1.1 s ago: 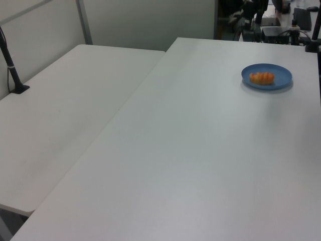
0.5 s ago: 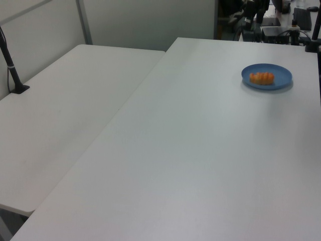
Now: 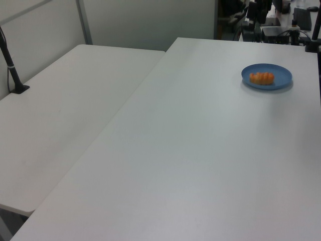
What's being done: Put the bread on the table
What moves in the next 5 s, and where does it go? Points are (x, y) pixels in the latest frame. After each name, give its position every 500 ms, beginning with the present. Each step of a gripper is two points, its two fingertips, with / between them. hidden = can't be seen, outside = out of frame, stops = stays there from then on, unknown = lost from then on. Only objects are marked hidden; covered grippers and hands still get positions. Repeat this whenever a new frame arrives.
golden bread roll: (262, 78) (262, 78) (262, 78) (262, 78) (262, 77) (260, 67) (257, 48) (244, 51) (240, 80) (238, 107) (238, 116)
gripper: (261, 24)/(251, 30) (261, 32)/(253, 40) (264, 54)/(260, 64) (263, 73)/(260, 84) (261, 78)/(260, 83) (259, 70)/(259, 72) (257, 52)/(257, 53) (243, 56)/(242, 57) (240, 83)/(240, 84) (238, 114)/(237, 116) (240, 118)/(237, 126)

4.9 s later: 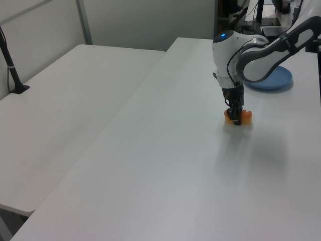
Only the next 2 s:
gripper: (240, 119)/(237, 125) (241, 113)/(235, 127) (241, 113)/(236, 127) (237, 99)/(231, 113) (236, 57)/(228, 70)

